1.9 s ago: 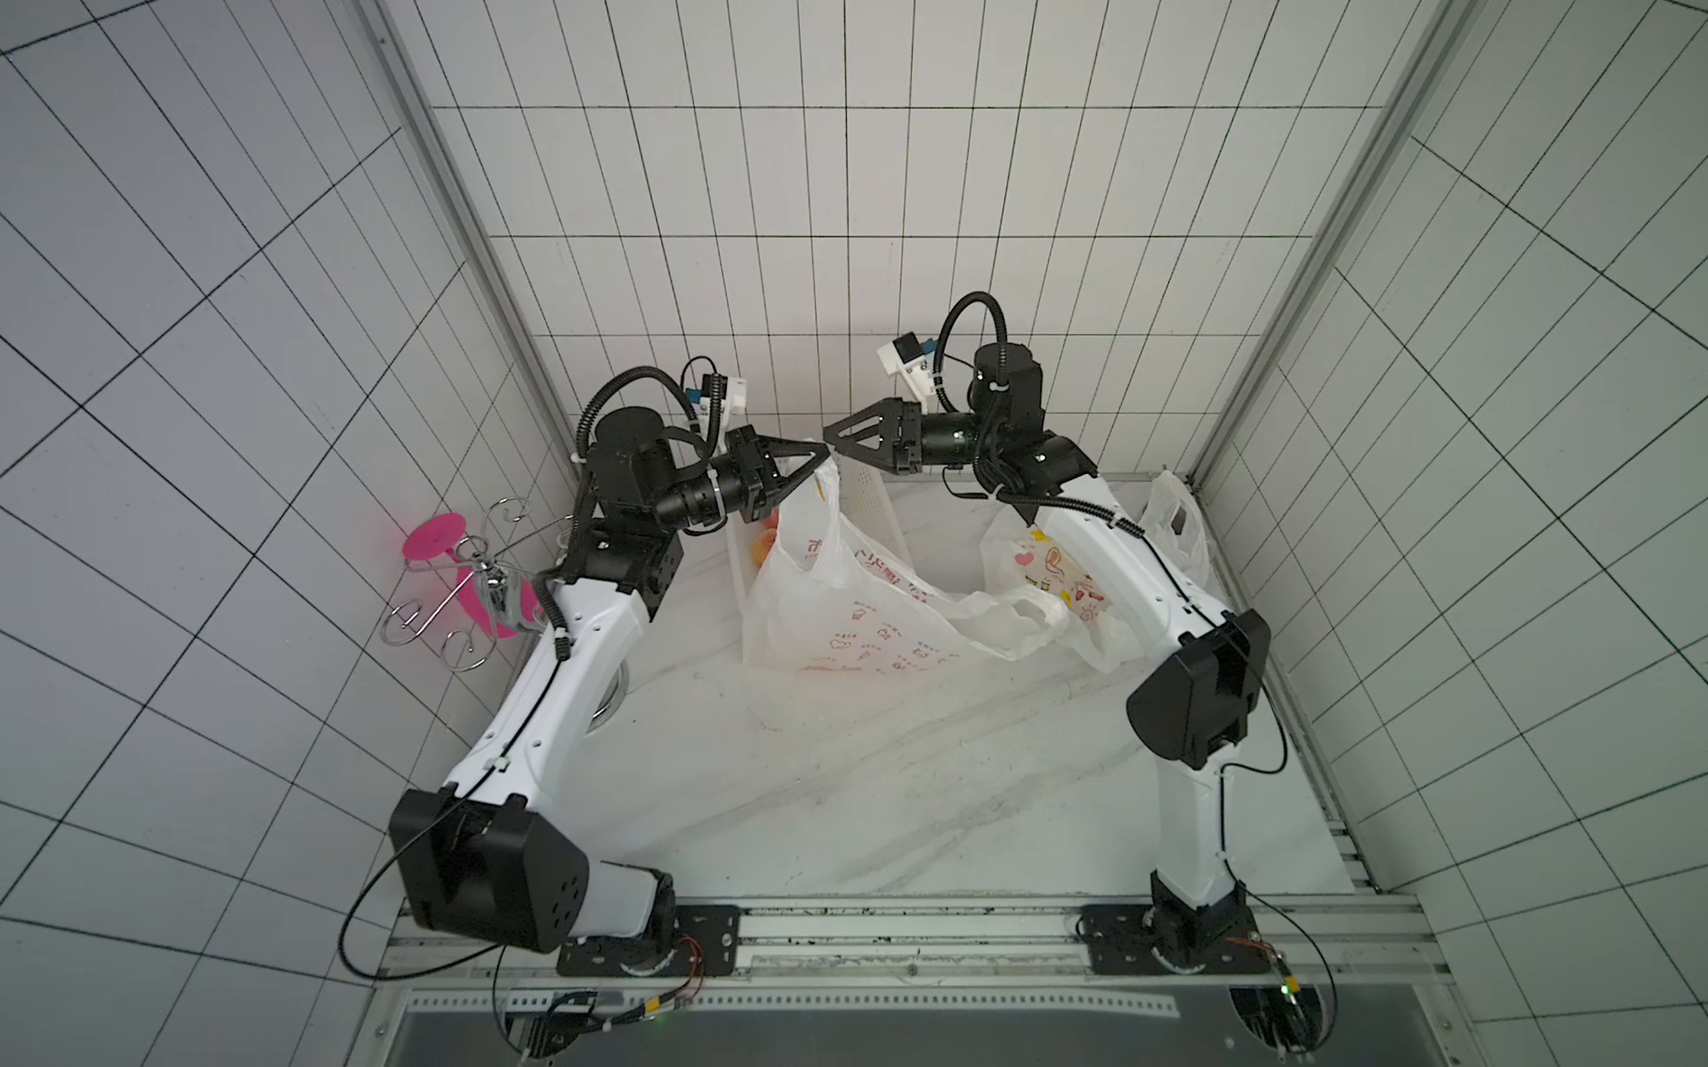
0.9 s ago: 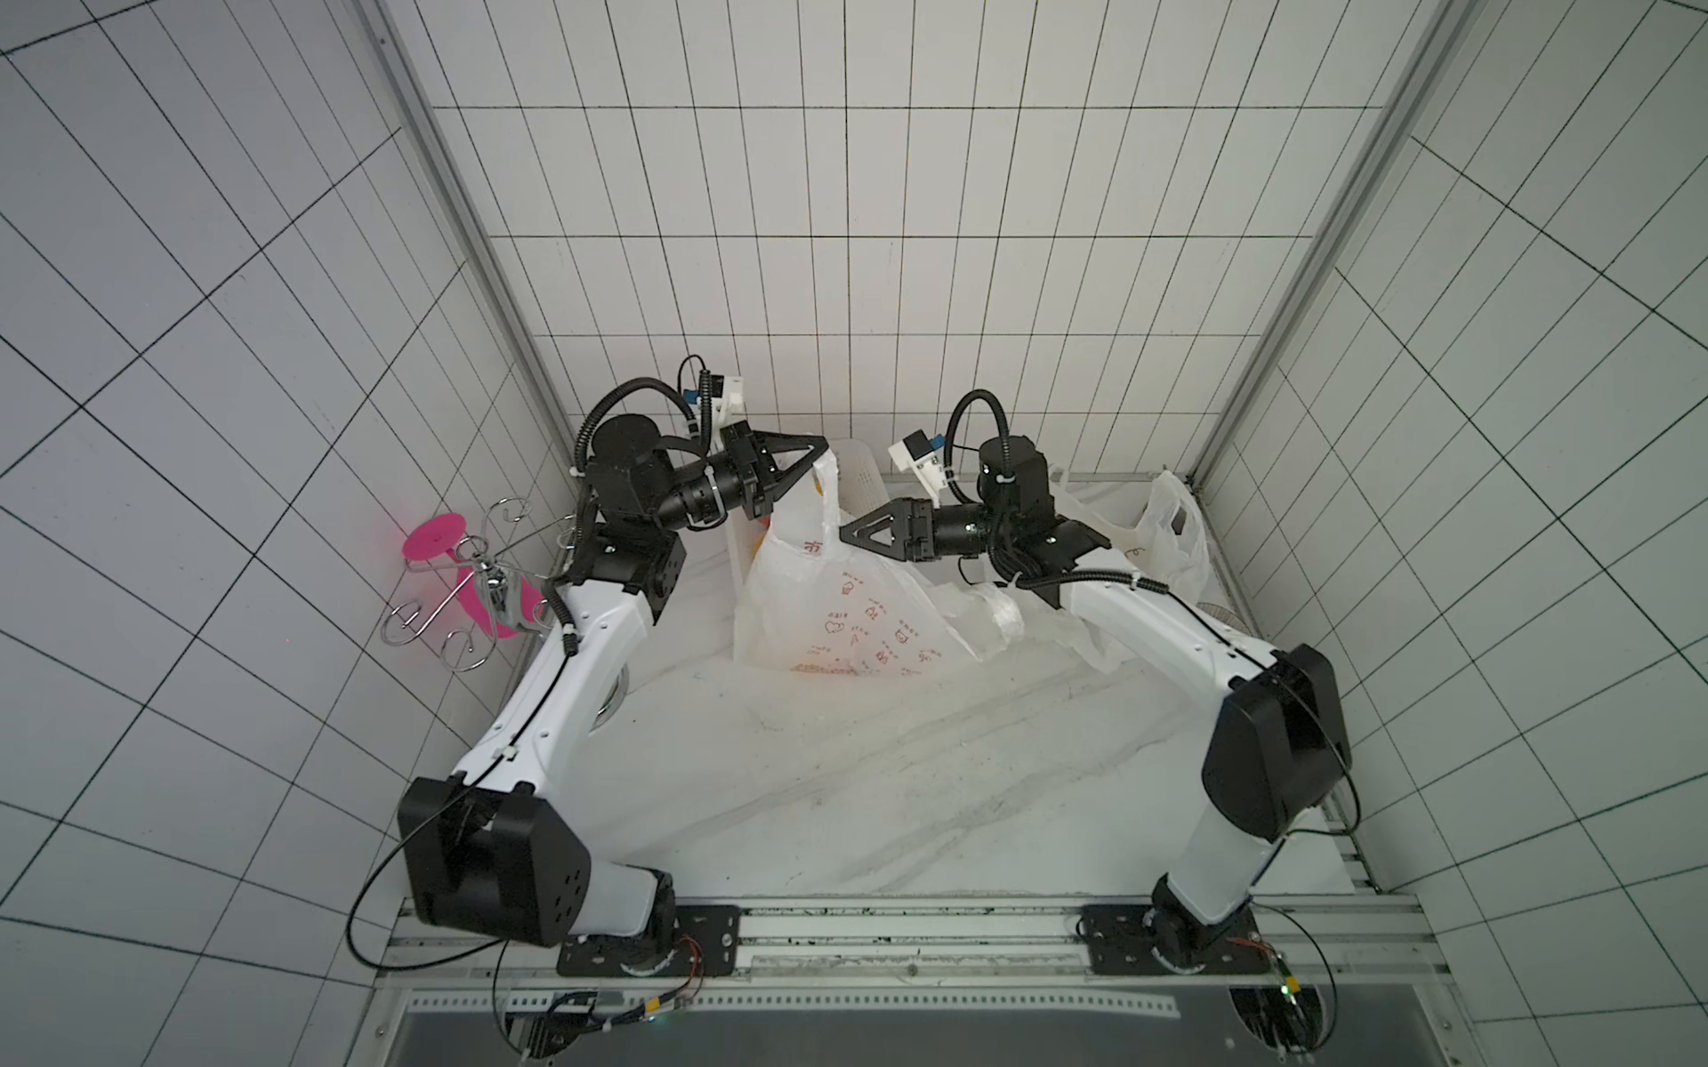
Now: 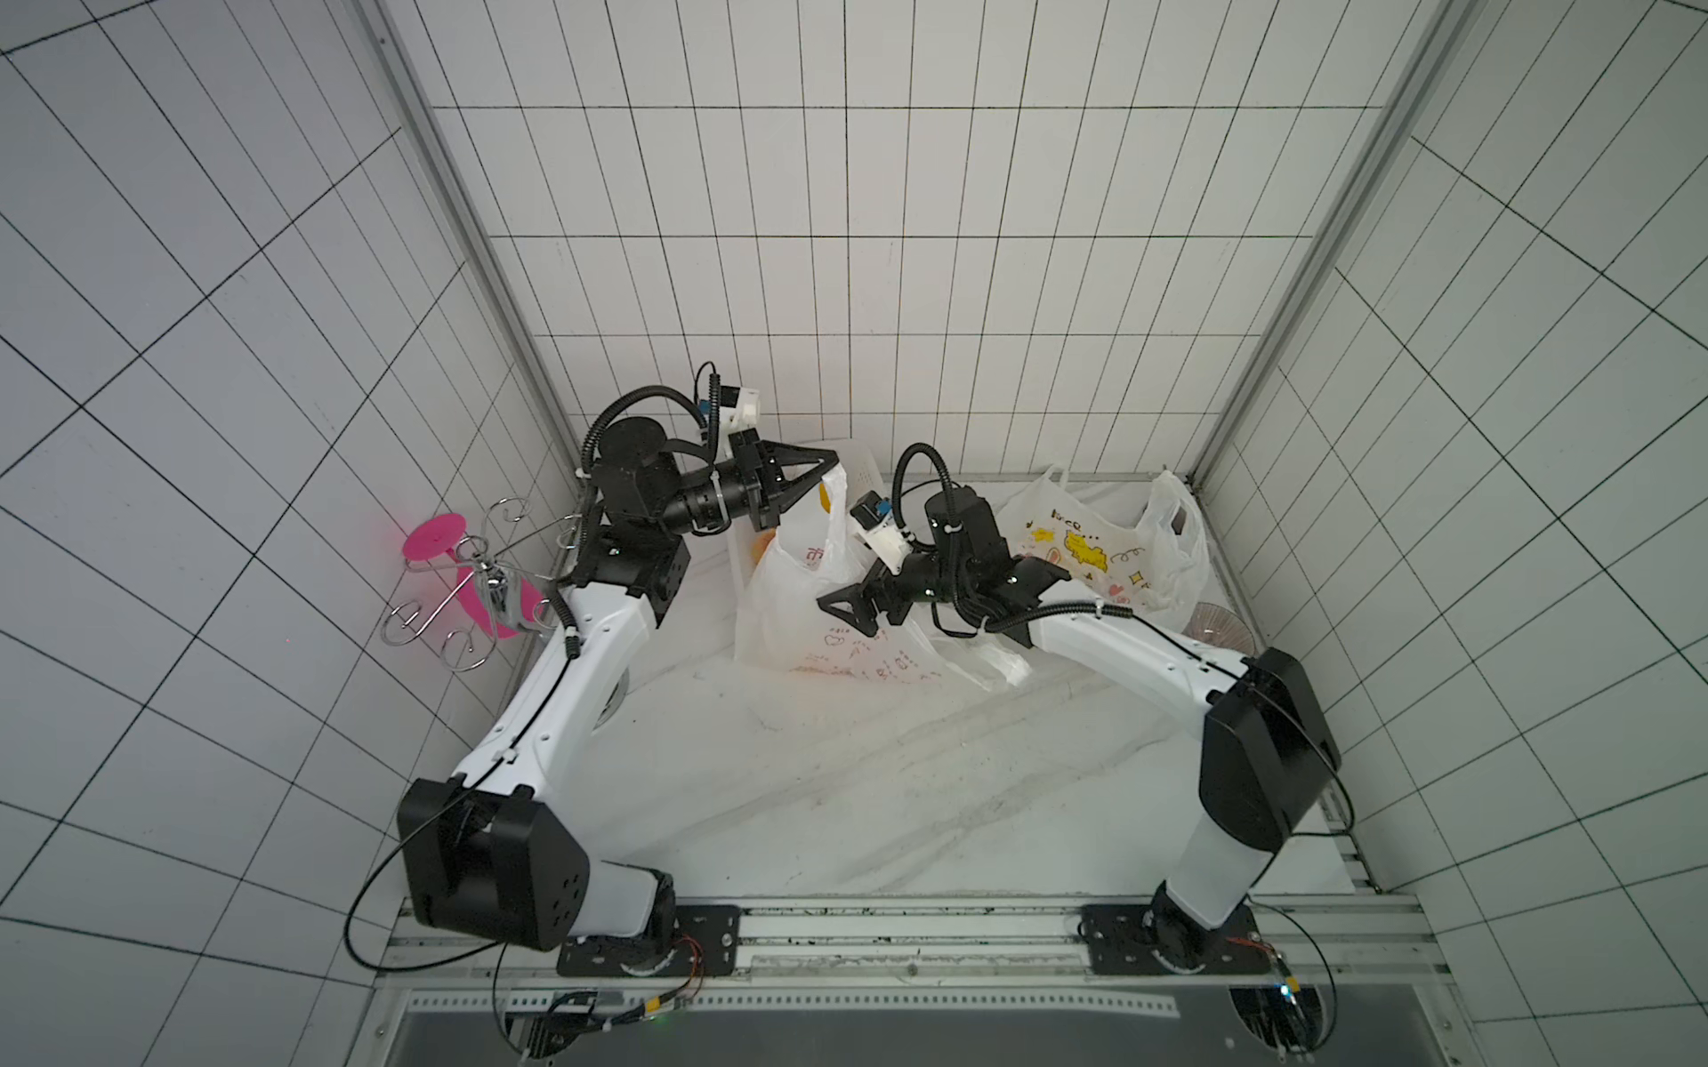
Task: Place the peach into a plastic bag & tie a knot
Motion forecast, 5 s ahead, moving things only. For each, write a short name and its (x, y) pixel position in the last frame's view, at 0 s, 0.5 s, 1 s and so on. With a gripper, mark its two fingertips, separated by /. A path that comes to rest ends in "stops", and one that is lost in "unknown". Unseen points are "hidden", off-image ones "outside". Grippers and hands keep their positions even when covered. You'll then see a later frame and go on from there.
white plastic bag with red print: (846, 598) (849, 600) (903, 632) (966, 672) (958, 664) (953, 664) (939, 661) (926, 657) (908, 641) stops
robot's left gripper: (837, 459)/(837, 459) (844, 464)/(844, 460) (812, 439)/(825, 436) (832, 536)/(864, 556) (879, 556)/(907, 591) (906, 564)/(925, 590) (921, 574)/(923, 577) (894, 570)/(894, 570) (851, 550)/(851, 550) (839, 542)/(839, 542) (864, 548)/(864, 548)
robot's right gripper: (819, 603)/(849, 557) (824, 571)/(825, 570) (895, 596)/(896, 595) (913, 640)/(914, 640) (906, 636)/(906, 636) (896, 640)/(897, 639) (893, 643)/(893, 642) (912, 598)/(928, 591) (1081, 466)/(1107, 469) (1056, 591)/(1083, 583) (1003, 590)/(1025, 576)

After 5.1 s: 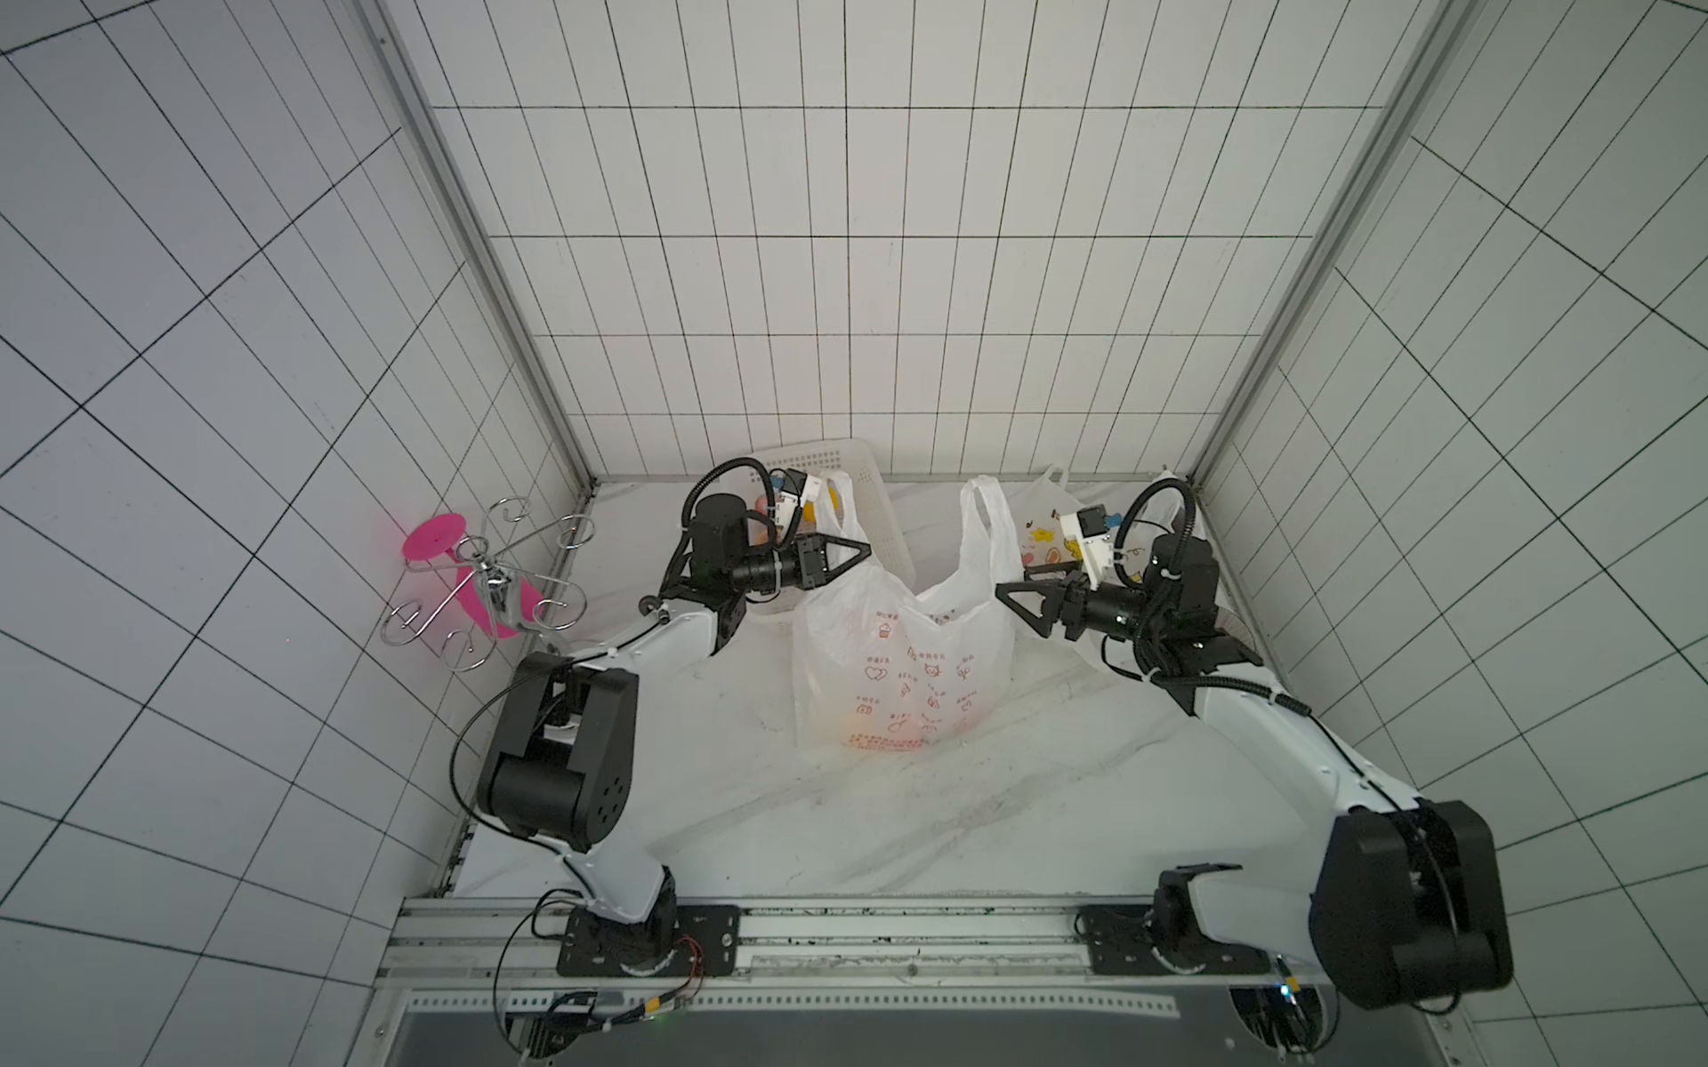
white plastic bag with red print: (905, 638) (905, 643) (908, 647) (914, 653) (921, 665) (929, 678) (924, 698) stops
robot's left gripper: (870, 550)/(870, 550) (883, 559)/(883, 559) (890, 564)/(890, 564) (895, 564)/(895, 564) (890, 557)/(890, 557) (941, 637)/(941, 637) (938, 658)/(941, 664) (918, 654)/(928, 675) (927, 631)/(935, 661) (935, 626)/(940, 650) (945, 634)/(945, 639)
robot's right gripper: (995, 590)/(1015, 575) (974, 606)/(983, 587) (968, 608)/(981, 583) (971, 601)/(974, 589) (982, 575)/(982, 574) (953, 651)/(953, 649) (951, 662)/(951, 660) (940, 659)/(940, 657) (933, 650)/(933, 649) stops

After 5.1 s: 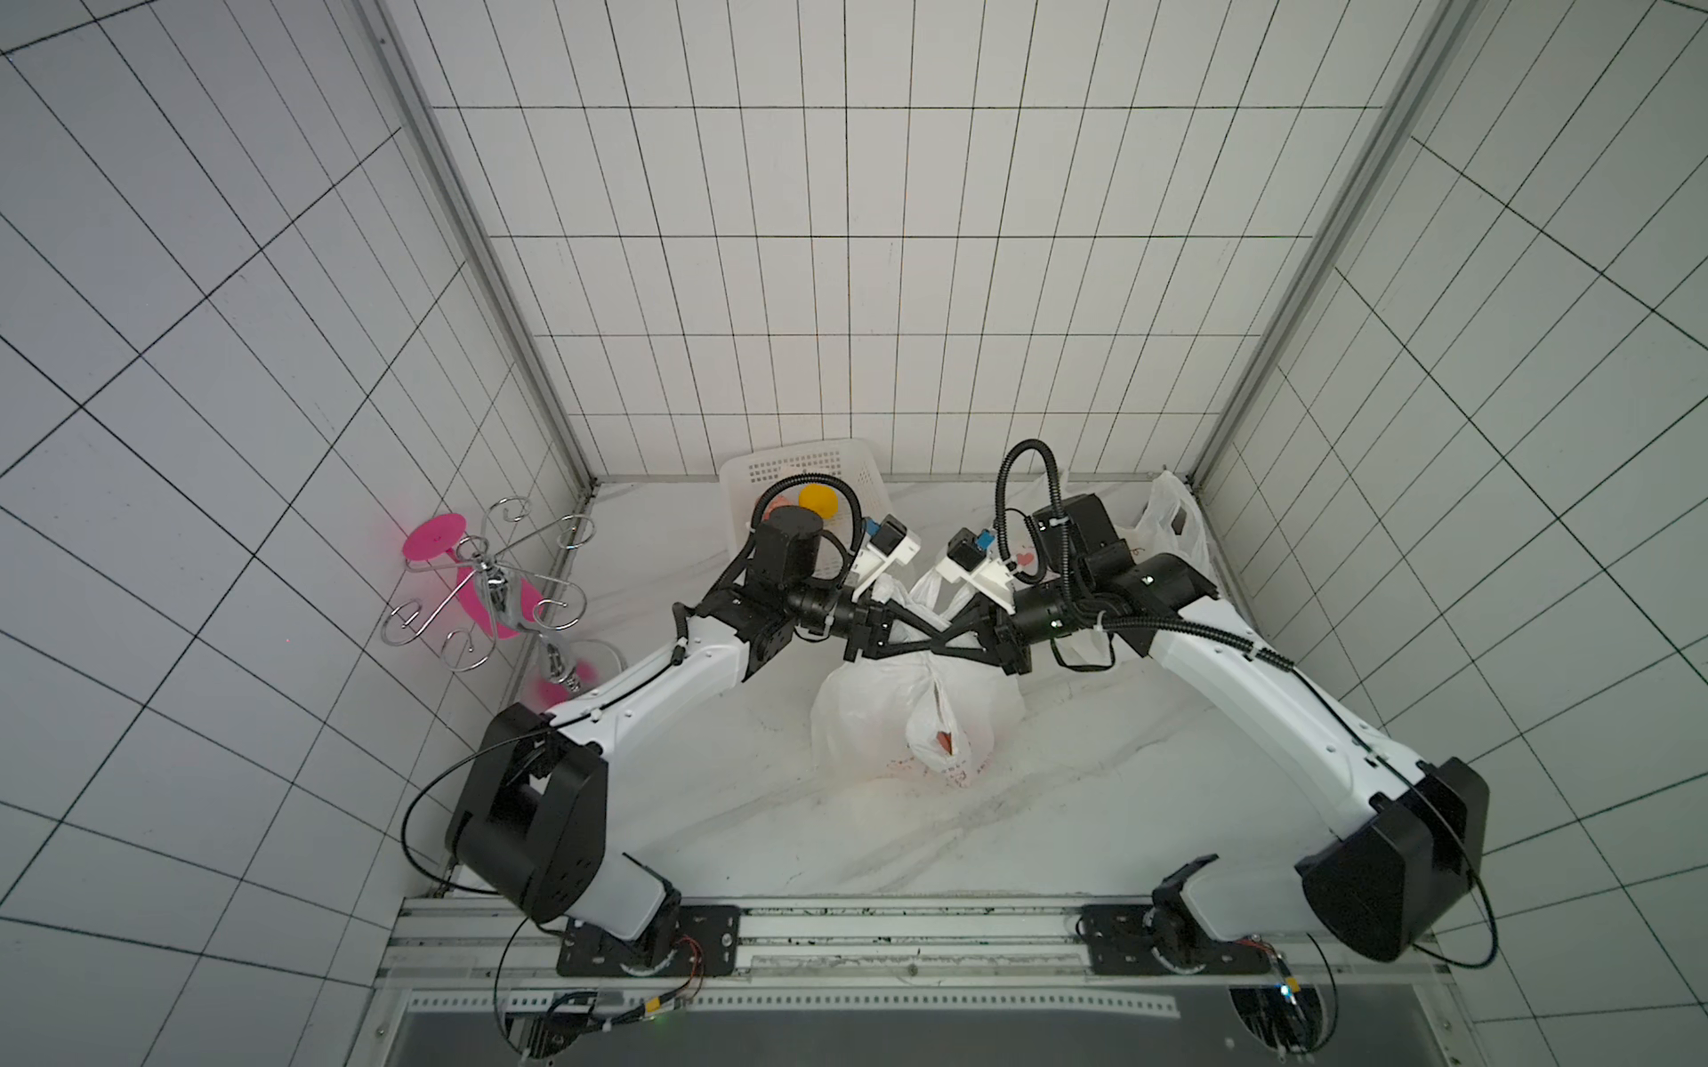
white plastic bag with red print: (918, 691) (915, 686) (915, 686) (915, 686) (906, 681) (894, 680) stops
robot's left gripper: (945, 634)/(945, 639) (938, 621)/(938, 621) (938, 622)/(938, 622) (939, 622)/(939, 623) (937, 620)/(937, 620) (934, 619)/(934, 619) (919, 623)/(921, 625) (918, 622)/(918, 622) (915, 619)/(920, 625) (904, 638)/(914, 652) (902, 666)/(902, 666)
robot's right gripper: (929, 651)/(930, 645) (948, 643)/(956, 616) (955, 585)/(977, 574) (948, 574)/(951, 574) (956, 565)/(957, 565) (943, 648)/(944, 648) (914, 662)/(915, 662) (917, 676)/(918, 675) (919, 667)/(920, 666) (920, 663)/(921, 663) (937, 650)/(938, 650)

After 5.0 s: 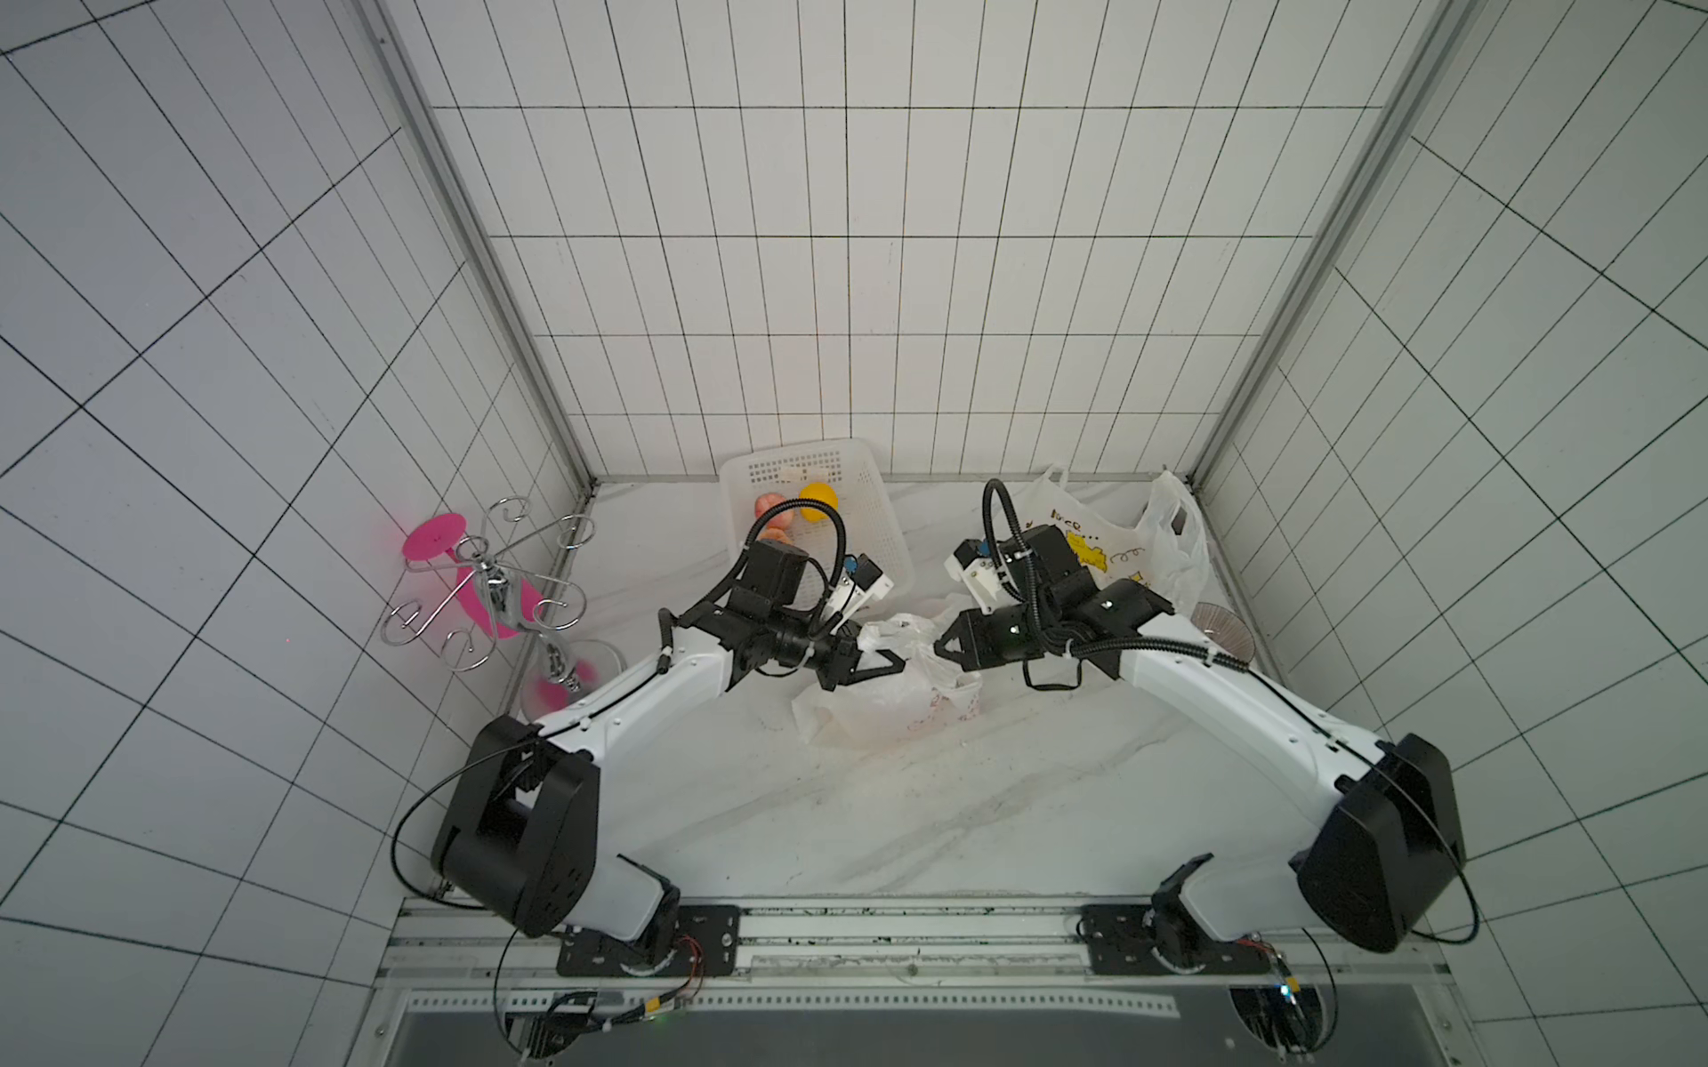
robot's left gripper: (902, 666)/(902, 666) (899, 653)/(901, 657) (891, 652)/(904, 670) (905, 633)/(919, 641) (918, 625)/(918, 625) (919, 649)/(919, 649) (924, 656)/(924, 656) (924, 658)/(924, 658) (924, 659)/(924, 659) (925, 657)/(925, 657) (900, 649)/(904, 661)
robot's right gripper: (937, 650)/(938, 650) (923, 668)/(924, 668) (916, 657)/(917, 657) (908, 659)/(909, 659) (901, 656)/(910, 654) (955, 657)/(975, 634) (930, 703)/(939, 658) (915, 679)/(928, 632) (915, 704)/(921, 666) (912, 691)/(918, 667) (913, 655)/(914, 653)

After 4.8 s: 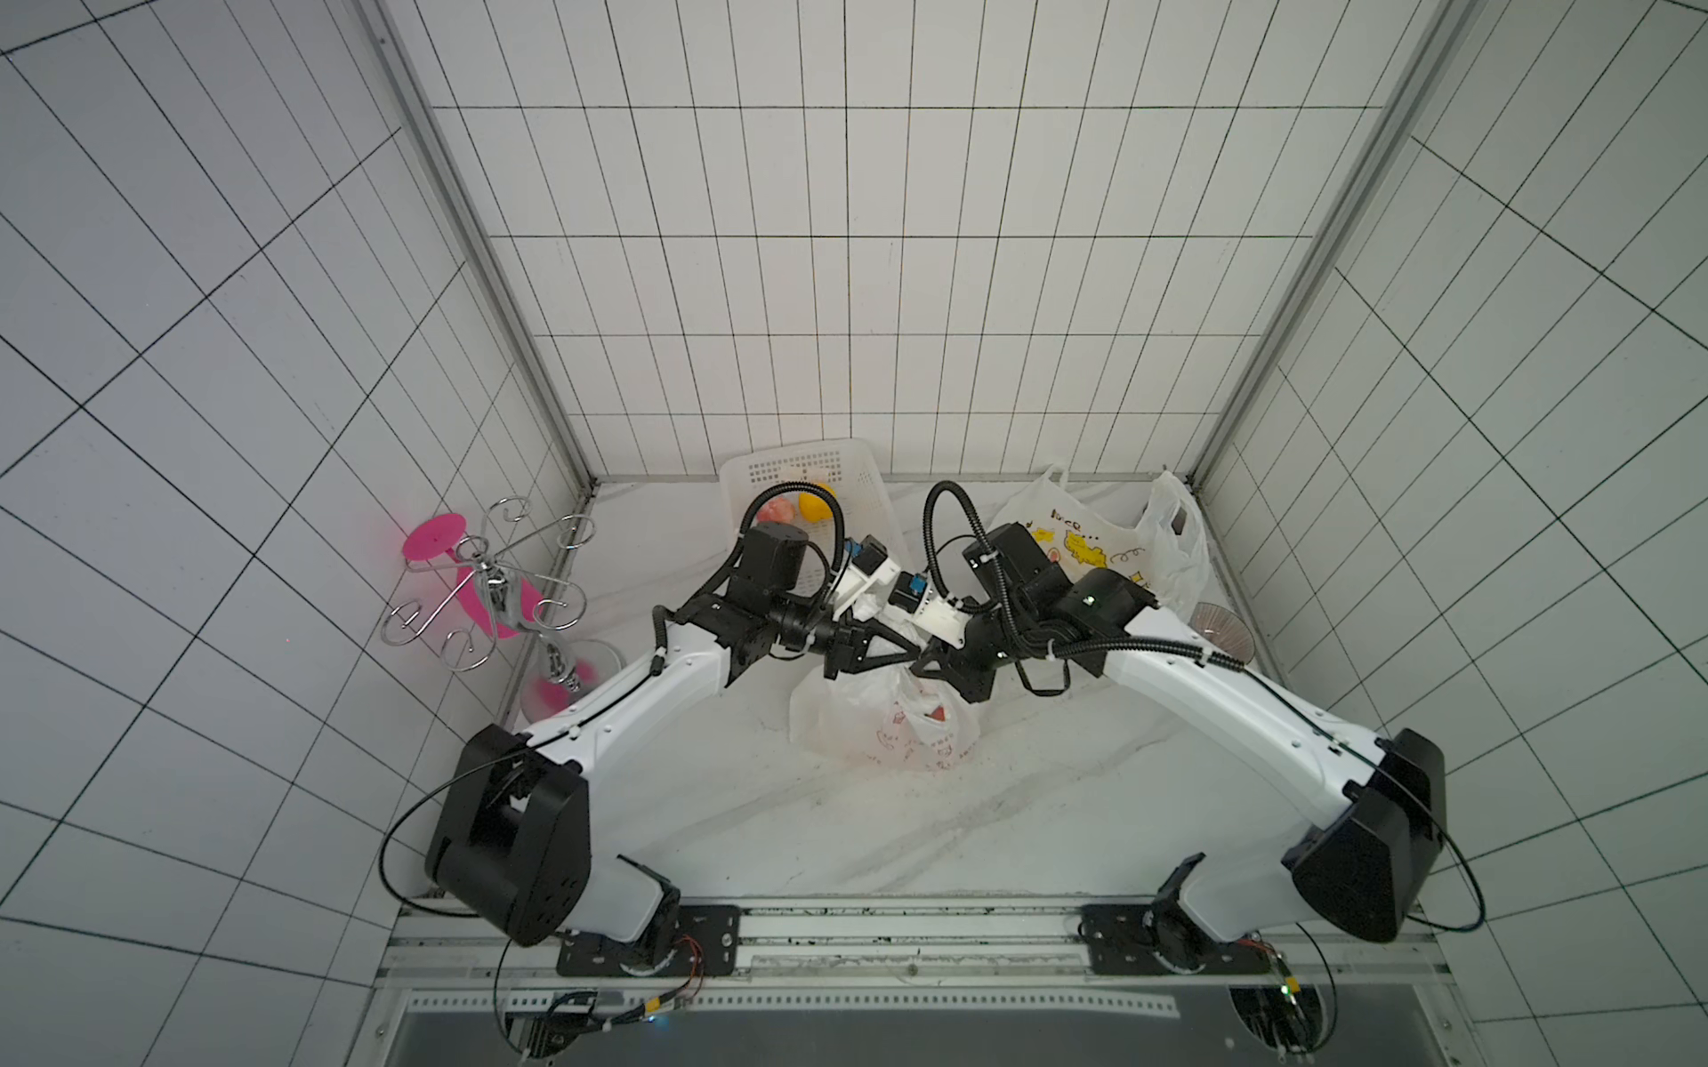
white plastic bag with red print: (889, 699) (893, 696) (896, 693) (894, 691) (891, 678) (923, 694) (897, 694) (891, 711) stops
robot's left gripper: (917, 650)/(918, 654) (890, 664)/(892, 668) (929, 674)/(929, 674) (922, 664)/(928, 679) (889, 625)/(901, 636) (943, 648)/(953, 663) (889, 625)/(900, 638) (900, 648)/(903, 651) (917, 659)/(925, 671) (928, 672)/(936, 681) (914, 641)/(925, 653)
robot's right gripper: (914, 671)/(915, 669) (914, 638)/(915, 637) (918, 602)/(920, 600) (927, 593)/(929, 591) (926, 589)/(928, 586) (904, 594)/(915, 578) (907, 597)/(910, 592) (907, 626)/(911, 618) (901, 648)/(907, 635) (894, 654)/(905, 628) (897, 669)/(906, 641)

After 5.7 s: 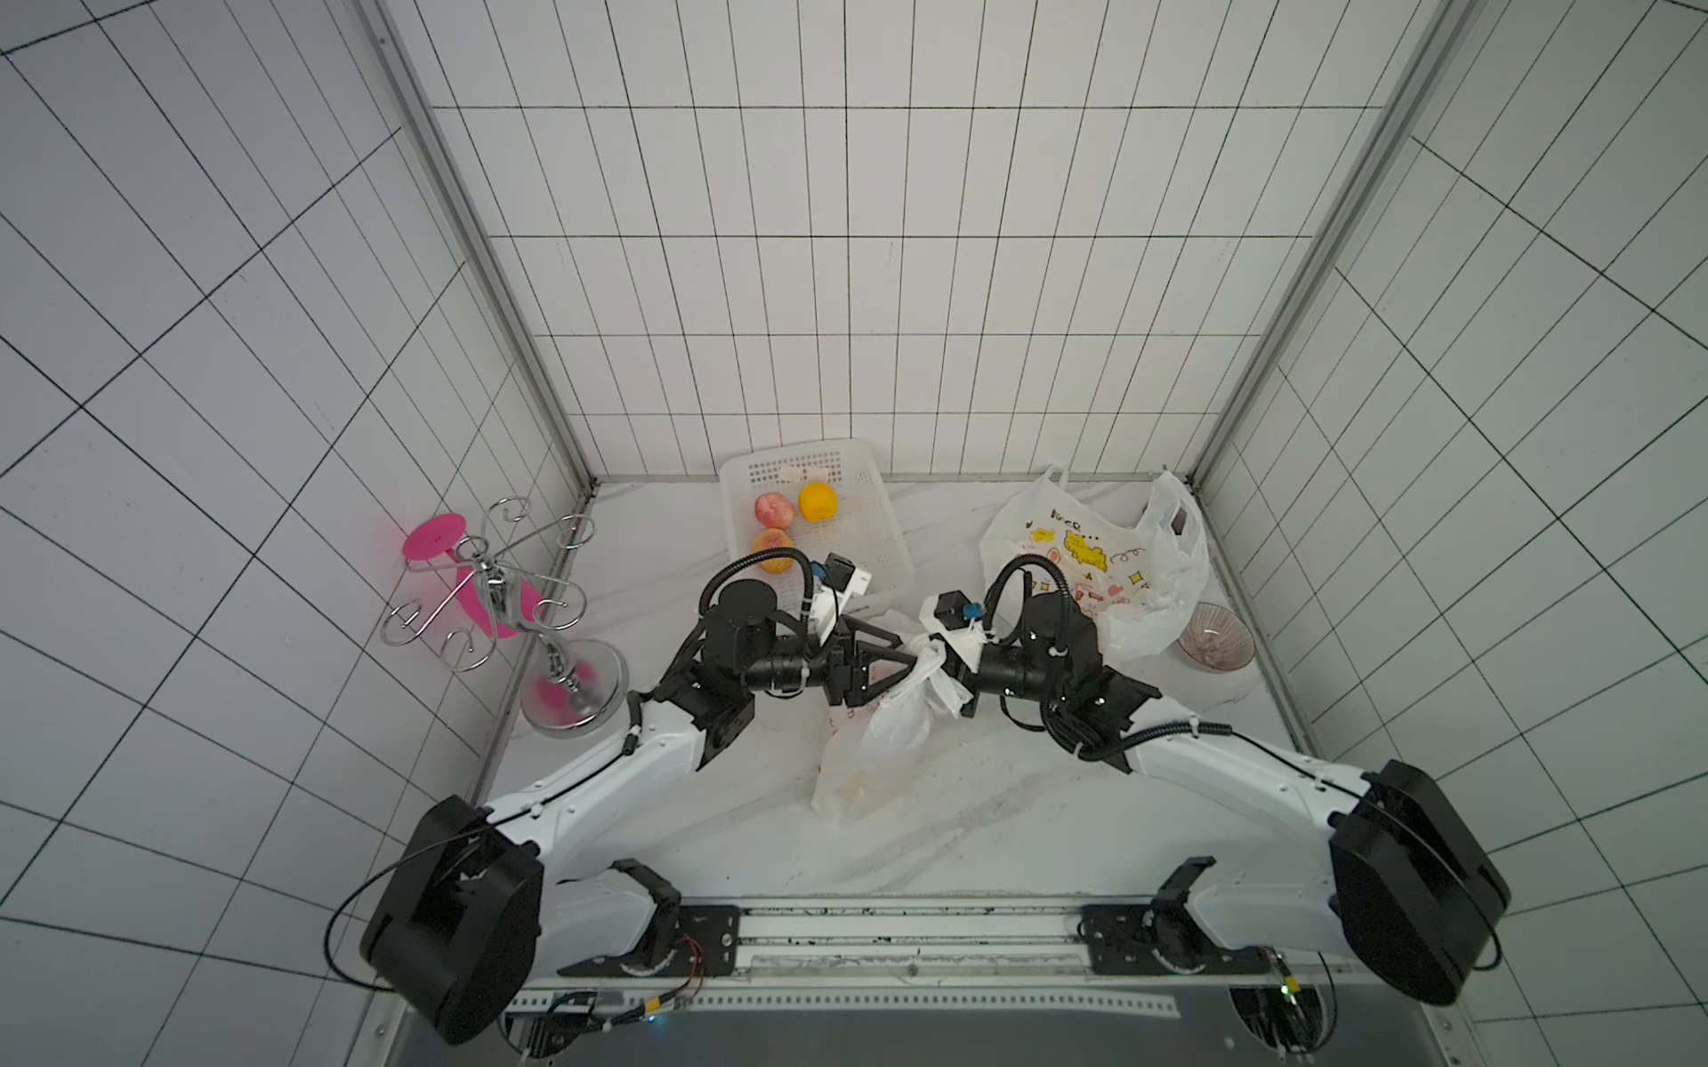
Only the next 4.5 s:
white plastic bag with red print: (883, 723) (882, 724) (881, 725) (879, 726) (878, 727) (878, 731) (877, 736) (874, 742) (872, 749) (867, 758)
robot's left gripper: (903, 643)/(918, 663) (875, 669)/(896, 689) (897, 688)/(924, 712) (851, 662)/(867, 675) (876, 642)/(894, 663) (872, 659)/(891, 686) (883, 654)/(906, 690) (888, 646)/(910, 679) (897, 668)/(902, 678) (890, 663)/(891, 665)
robot's right gripper: (894, 655)/(896, 650) (889, 646)/(891, 642) (883, 642)/(885, 639) (883, 643)/(884, 641) (883, 651)/(884, 648) (883, 656)/(883, 654) (881, 661)/(882, 659) (879, 668)/(879, 667) (877, 682)/(878, 680) (876, 681)/(880, 666)

